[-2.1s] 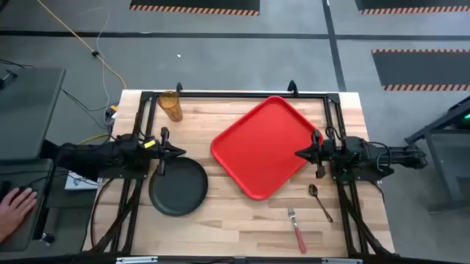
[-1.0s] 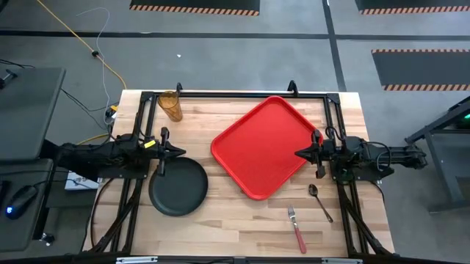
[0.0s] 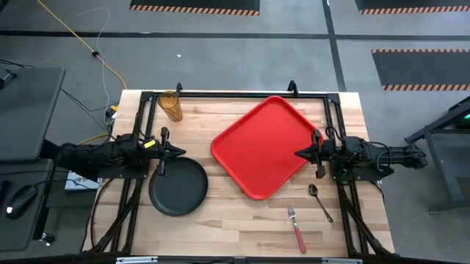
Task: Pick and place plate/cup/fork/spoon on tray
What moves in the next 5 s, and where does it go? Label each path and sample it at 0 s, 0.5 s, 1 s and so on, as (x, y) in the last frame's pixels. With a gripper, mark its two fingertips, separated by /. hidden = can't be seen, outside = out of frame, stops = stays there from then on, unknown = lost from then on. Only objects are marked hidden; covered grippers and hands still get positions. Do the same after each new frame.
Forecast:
amber translucent cup: (170, 106) (170, 106) (170, 106) (170, 106) (170, 106) (170, 106) (173, 106) (188, 106) (203, 105) hidden hidden
robot's left gripper: (186, 152)/(186, 152) (186, 152)/(186, 152) (186, 152)/(186, 152) (162, 134)/(162, 134) (177, 96)/(181, 98) (174, 93)/(183, 96) (172, 100)/(181, 103) (173, 109)/(180, 111) (201, 101)/(201, 101) (228, 146)/(228, 146) (227, 147)/(227, 147)

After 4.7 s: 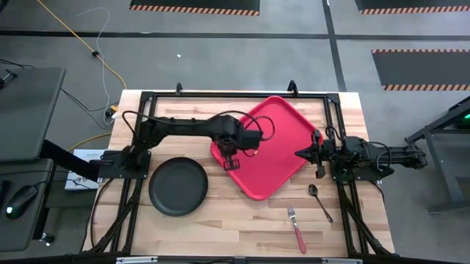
robot's left gripper: (226, 149)/(226, 149) (228, 146)/(228, 146) (228, 146)/(229, 147) (229, 143)/(230, 151) (227, 125)/(230, 134) (202, 124)/(206, 132) (185, 145)/(186, 154) (186, 155)/(184, 164) (184, 158)/(182, 165) (178, 162)/(178, 162) (183, 153)/(183, 153)

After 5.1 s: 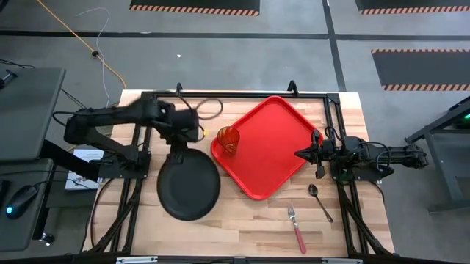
dark round plate: (189, 185) (236, 148) (283, 112) (279, 87) (281, 89) (281, 89) (283, 101) (284, 117) (280, 133) (275, 139) (275, 139)
robot's left gripper: (185, 151)/(185, 151) (224, 119)/(224, 119) (253, 93)/(253, 93) (247, 83)/(247, 83) (247, 85)/(247, 85) (248, 86)/(248, 86) (249, 88)/(249, 88) (247, 83)/(254, 85) (230, 65)/(237, 70) (234, 72)/(240, 77) (234, 72)/(240, 79)
robot's right gripper: (295, 154)/(295, 154) (295, 154)/(295, 154) (296, 146)/(296, 146) (319, 112)/(319, 112) (323, 98)/(323, 98) (304, 98)/(313, 95) (300, 99)/(306, 96) (319, 97)/(319, 96) (298, 128)/(299, 128) (293, 136)/(294, 135) (293, 132)/(299, 130)

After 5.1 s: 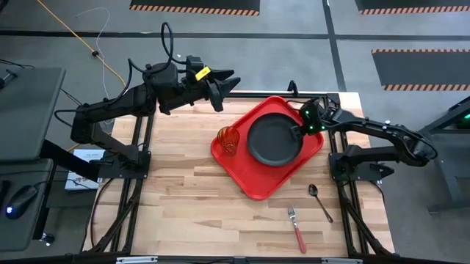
fork with pink handle: (297, 230) (297, 230) (297, 230) (297, 230) (297, 230) (301, 223) (289, 205) (271, 183) (260, 166) (261, 163) (257, 166)
robot's left gripper: (234, 72)/(240, 78) (220, 76)/(226, 84) (199, 81)/(203, 89) (195, 87)/(198, 95) (195, 87)/(198, 95) (195, 87)/(198, 95) (185, 81)/(188, 89) stops
robot's right gripper: (293, 132)/(299, 130) (289, 132)/(295, 129) (299, 184)/(305, 183) (302, 225)/(311, 223) (292, 230)/(302, 228) (299, 225)/(301, 225) (279, 189)/(279, 189) (251, 168)/(252, 168) (260, 167)/(260, 167) stops

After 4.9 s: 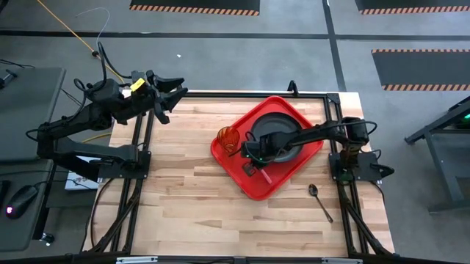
dark metal spoon: (320, 202) (320, 202) (320, 202) (320, 202) (320, 202) (321, 202) (294, 194) (262, 183) (250, 174) stops
robot's left gripper: (184, 80)/(188, 88) (184, 79)/(187, 87) (184, 79)/(187, 87) (184, 79)/(187, 87) (184, 79)/(187, 87) (184, 79)/(187, 87) (182, 77)/(185, 85) (180, 74)/(183, 83) stops
robot's right gripper: (257, 166)/(258, 166) (255, 167)/(257, 166) (259, 173)/(265, 166) (313, 199)/(321, 193) (314, 203)/(323, 199) (318, 201)/(320, 200) (305, 199)/(305, 199) (248, 171)/(248, 171) (246, 172)/(246, 172) (245, 172)/(247, 171) (249, 172)/(252, 168)

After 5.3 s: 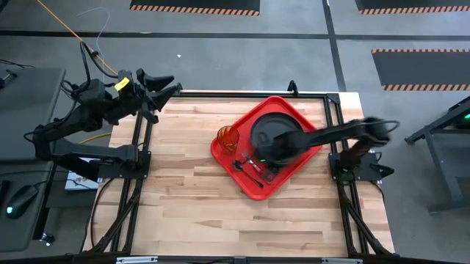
robot's left gripper: (175, 77)/(177, 86) (183, 86)/(185, 94) (192, 91)/(193, 99) (191, 89)/(192, 97) (192, 91)/(194, 102) (192, 102)/(193, 113) (188, 110)/(188, 120) (195, 113)/(196, 124) (190, 108)/(191, 117) (180, 112)/(181, 118) (185, 122)/(184, 128)
robot's right gripper: (273, 169)/(277, 165) (283, 158)/(283, 158) (285, 151)/(285, 151) (279, 144)/(279, 144) (277, 134)/(277, 134) (277, 133)/(277, 133) (277, 136)/(277, 136) stops

